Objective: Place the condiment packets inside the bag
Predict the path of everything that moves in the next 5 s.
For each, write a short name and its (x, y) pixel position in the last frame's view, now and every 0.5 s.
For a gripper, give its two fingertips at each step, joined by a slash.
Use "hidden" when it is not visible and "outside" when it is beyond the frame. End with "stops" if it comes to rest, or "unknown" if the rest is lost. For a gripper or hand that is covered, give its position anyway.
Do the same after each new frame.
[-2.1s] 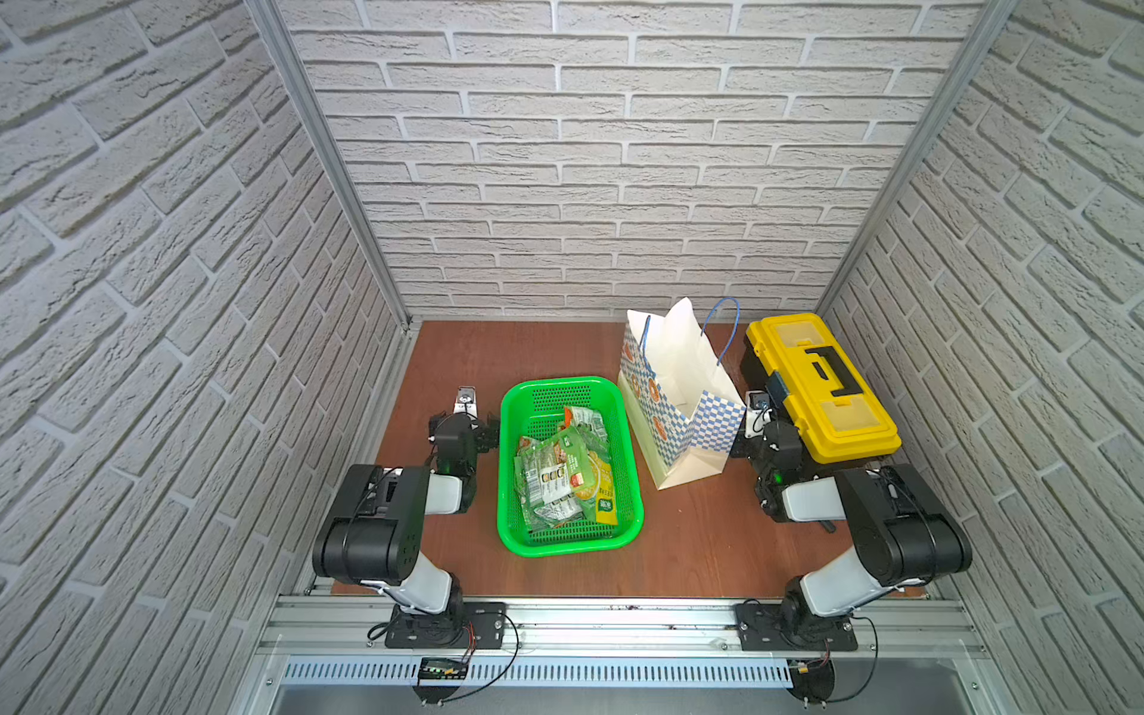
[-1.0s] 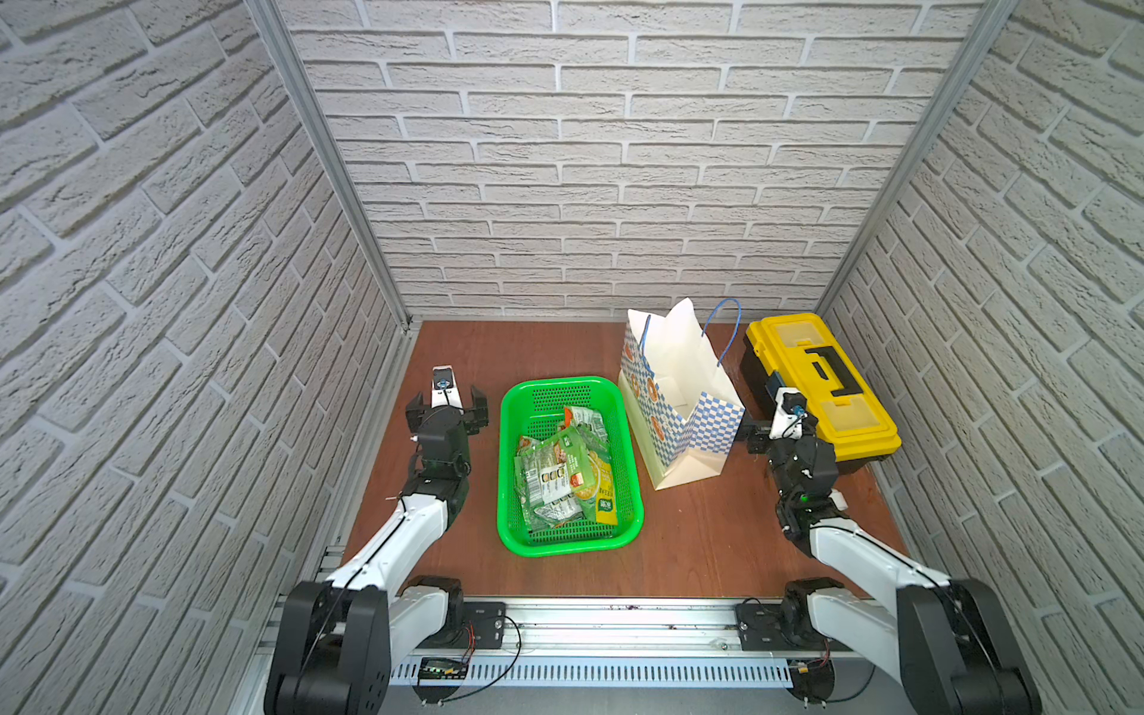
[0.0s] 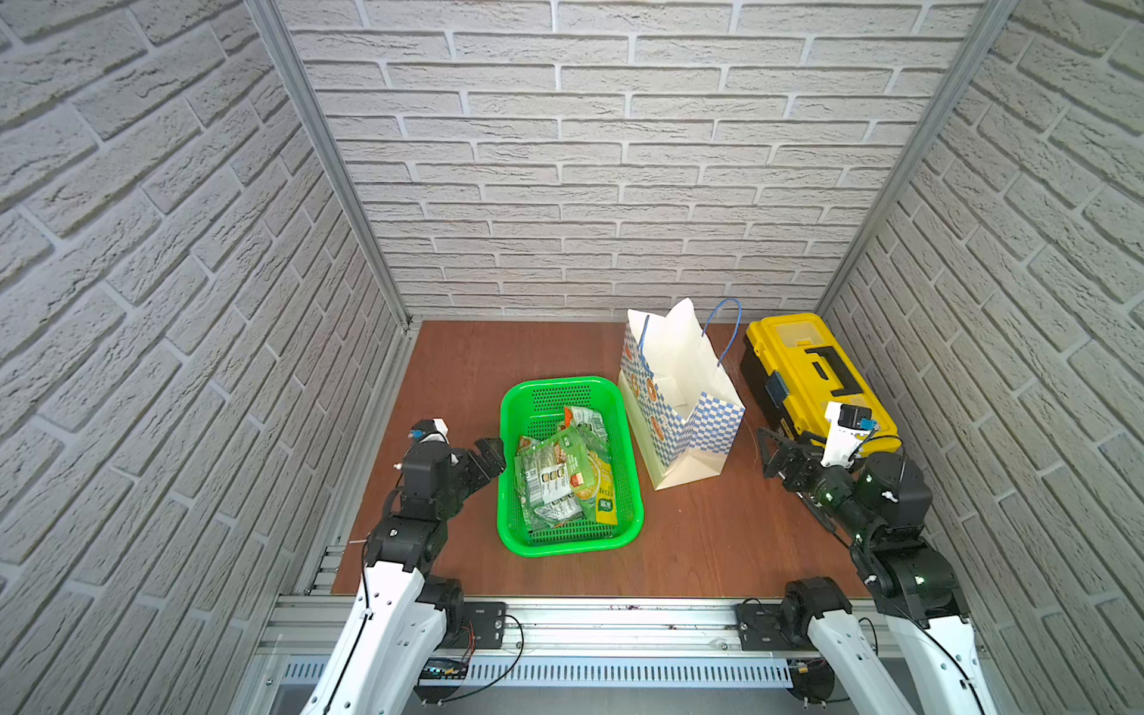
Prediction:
green plastic basket: (568, 465) (568, 465) (560, 425) (553, 400) stops
blue checkered paper bag: (679, 397) (679, 397) (679, 397) (679, 397) (679, 397) (681, 396) (671, 385) (662, 380) stops
light green condiment packet: (576, 463) (576, 463) (568, 432) (562, 408) stops
yellow and green condiment packet: (597, 488) (597, 488) (587, 450) (578, 424) stops
green and white condiment packet: (543, 472) (543, 472) (540, 443) (533, 419) stops
green and white condiment packet: (547, 479) (547, 479) (543, 450) (537, 425) stops
green and white condiment packet: (552, 502) (552, 502) (551, 469) (544, 442) stops
white, green and orange condiment packet: (583, 431) (583, 431) (568, 403) (560, 381) (556, 381) hidden (556, 381) stops
left gripper: (475, 443)/(499, 440) (500, 458)/(515, 472) (502, 424)/(515, 432) (507, 389)/(519, 400) (531, 366)/(542, 390) (618, 349)/(621, 368) (606, 328)/(609, 337) (587, 322)/(591, 331) (592, 326)/(595, 341) (586, 329)/(589, 360) (560, 377)/(566, 404)
right gripper: (758, 431)/(772, 459) (753, 411)/(763, 443) (736, 376)/(747, 401) (715, 344)/(727, 364) (706, 320)/(715, 340) (722, 311)/(726, 322) (731, 305)/(735, 314) (736, 309)/(739, 318) (734, 319)/(737, 327) (727, 315)/(731, 322) (726, 309)/(730, 318)

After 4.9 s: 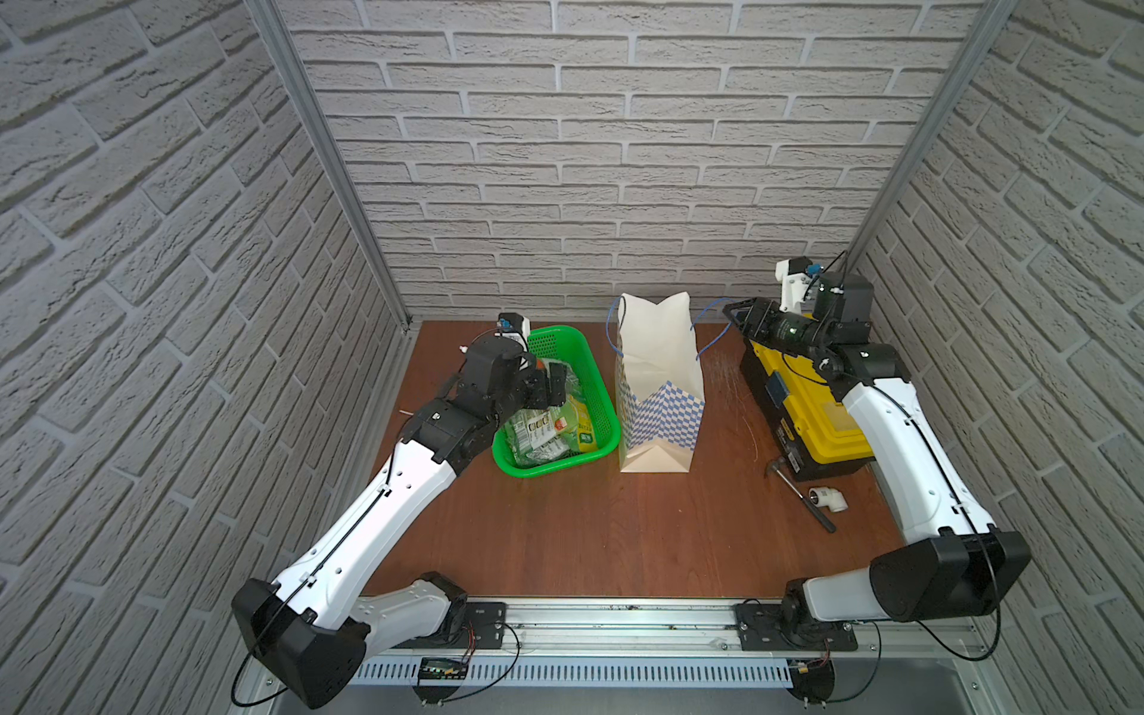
light green condiment packet: (558, 408) (558, 408) (558, 408) (558, 408) (556, 403) (552, 390) hidden (619, 339) (636, 367) (640, 381) (640, 381)
left gripper: (561, 366)/(563, 399) (556, 420)/(576, 425) (559, 411)/(582, 412) (565, 408)/(581, 409) (569, 401)/(576, 403) (565, 393)/(572, 395) (588, 364)/(595, 368) (626, 352)/(636, 358) (650, 354)/(668, 359) (596, 381)/(618, 382) (540, 422)/(560, 421)
right gripper: (726, 307)/(729, 316) (729, 316)/(733, 324) (731, 325)/(734, 332) (730, 331)/(733, 339) (729, 332)/(733, 340) (729, 332)/(733, 340) (729, 332)/(733, 340) (730, 332)/(733, 340) (731, 332)/(734, 340) (733, 334)/(736, 342) (737, 341)/(740, 349)

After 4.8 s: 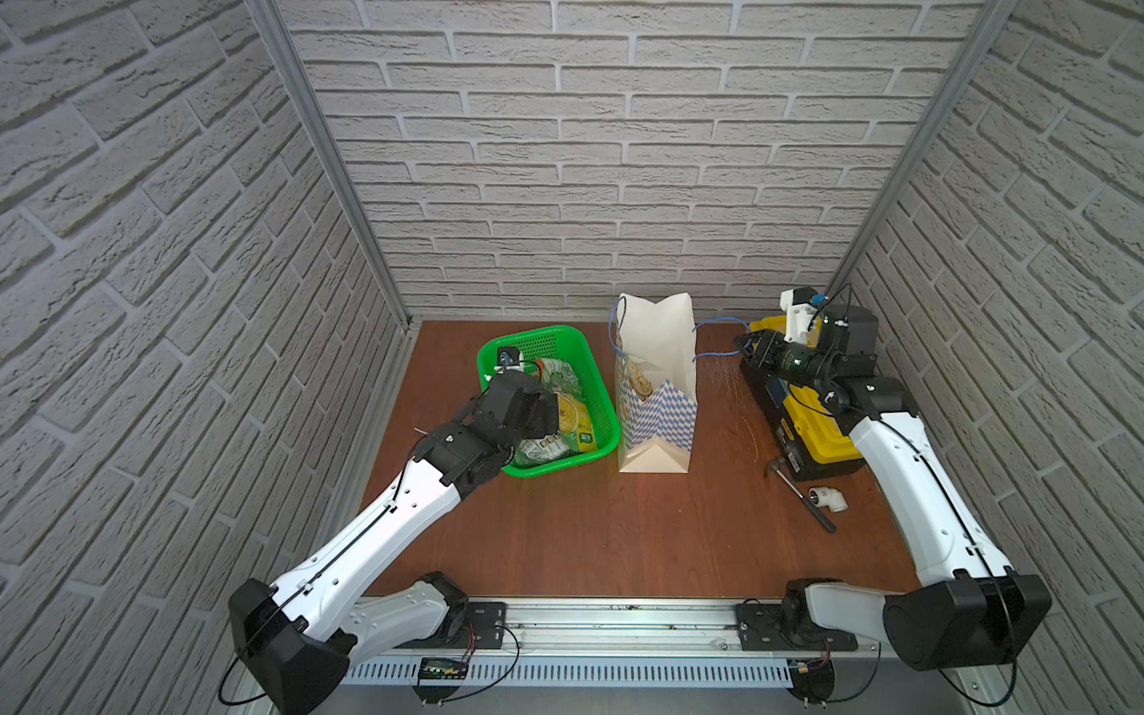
yellow and green condiment packet: (576, 425) (576, 425) (576, 425) (573, 418) (570, 386) (610, 361) (695, 334) (660, 361) hidden (642, 381) (642, 381)
left gripper: (536, 416)/(556, 416) (548, 434)/(569, 431) (558, 438)/(573, 435) (563, 429)/(571, 427) (555, 401)/(562, 402) (590, 369)/(595, 372) (672, 336)/(677, 341) (659, 353)/(666, 357) (647, 376)/(674, 373) (554, 407)/(577, 405) (518, 408)/(540, 402)

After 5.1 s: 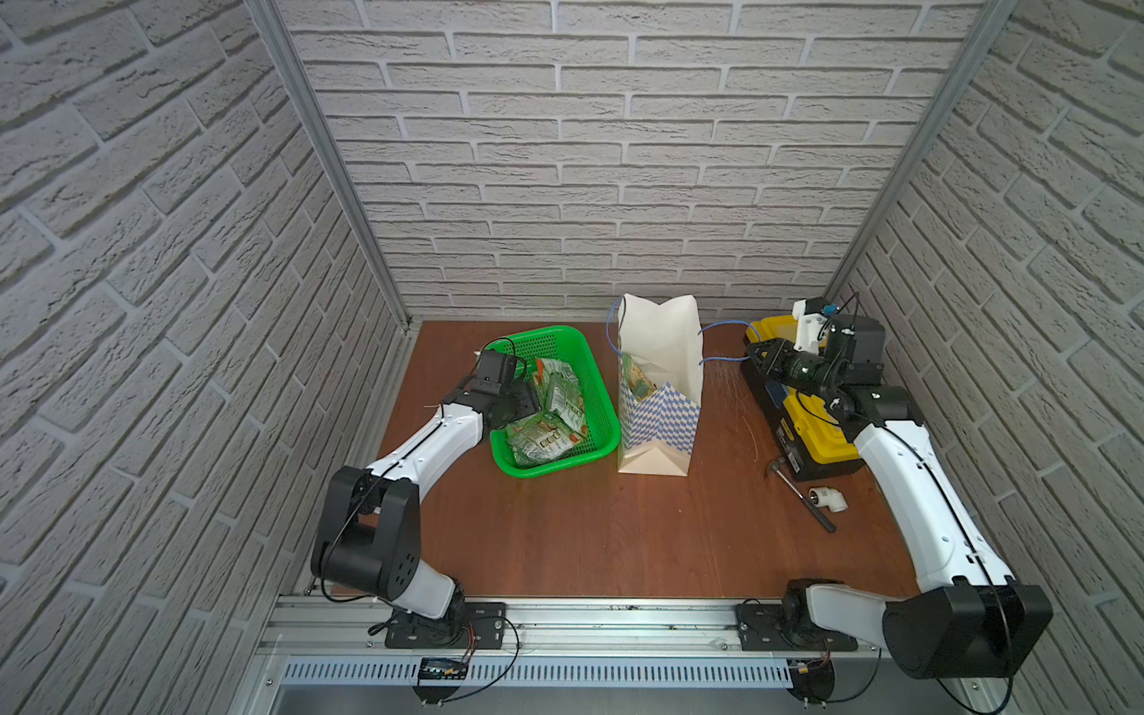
green and white condiment packet: (540, 411) (540, 409) (541, 402) (543, 391) (573, 372) (635, 363) (671, 346) (670, 370) (667, 386) stops
left gripper: (515, 408)/(536, 400) (520, 399)/(535, 393) (527, 387)/(538, 384) (537, 374)/(544, 375) (571, 357)/(576, 362) (625, 337)/(630, 342) (667, 325)/(672, 330) (652, 330)/(671, 330) (610, 361)/(635, 357) (550, 418)/(572, 414) (518, 450)/(538, 445)

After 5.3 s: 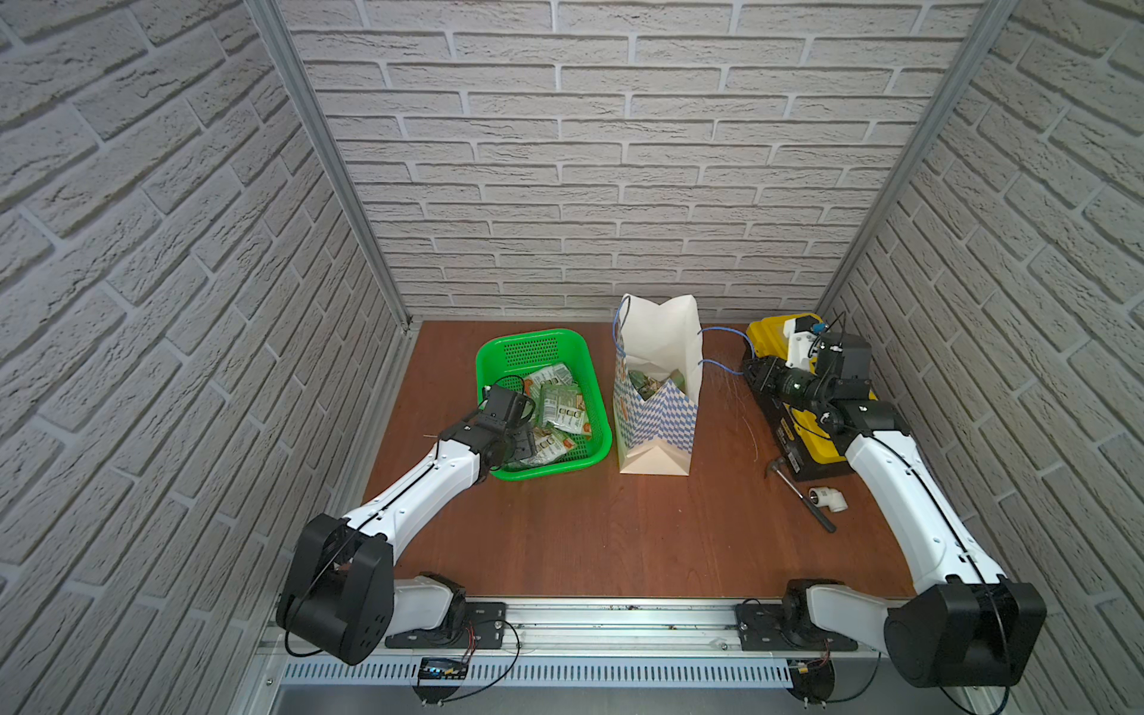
green and white condiment packet: (565, 411) (561, 413) (561, 413) (560, 413) (557, 416) (550, 423) (549, 424) (552, 422) (546, 410) (536, 384) (580, 366)
left gripper: (513, 452)/(533, 447) (506, 425)/(527, 420) (520, 419)/(537, 414) (533, 412)/(547, 408) (536, 411)/(548, 407) (524, 420)/(538, 415) (521, 430)/(536, 424) (527, 437)/(538, 430) (525, 428)/(530, 423) (511, 413)/(517, 409) (557, 387)/(563, 383)

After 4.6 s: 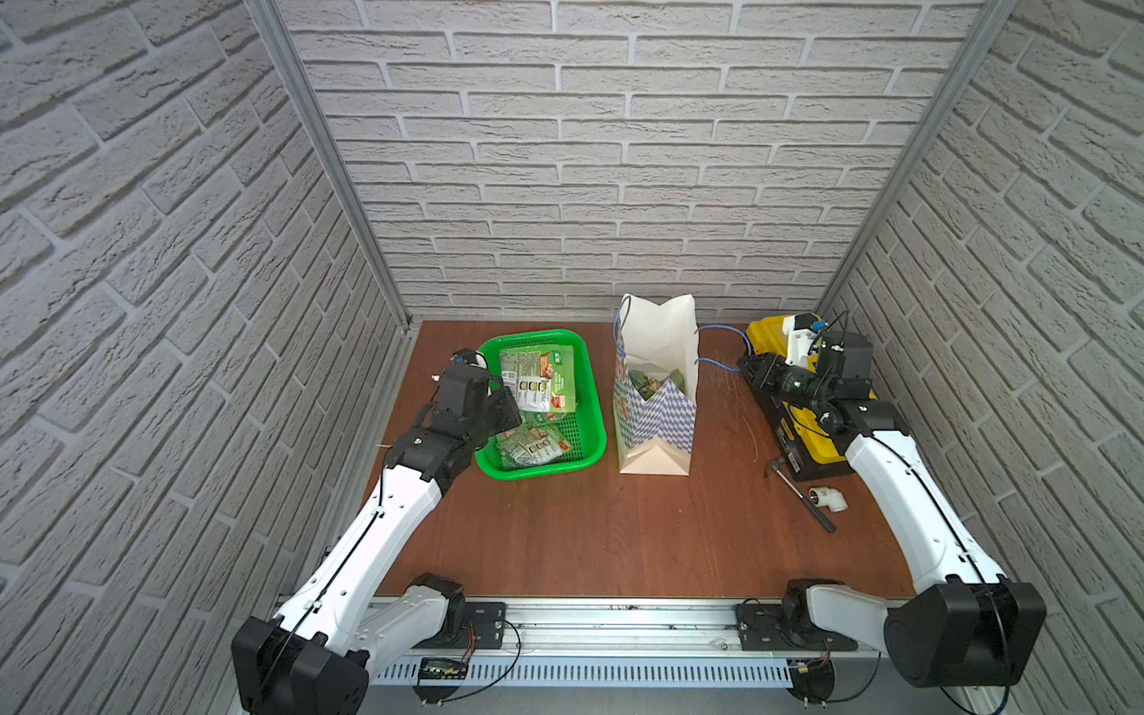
green and white condiment packet: (538, 379) (587, 364) (636, 349) (664, 355) (654, 386) stops
left gripper: (513, 409)/(518, 406) (564, 383)/(570, 380) (615, 357)/(622, 353) (639, 350)/(649, 346) (590, 389)/(609, 384) (543, 428)/(566, 425) (540, 444)/(563, 441) (543, 447)/(563, 443) (537, 445)/(556, 442) (527, 441)/(547, 437) (514, 437)/(534, 433)

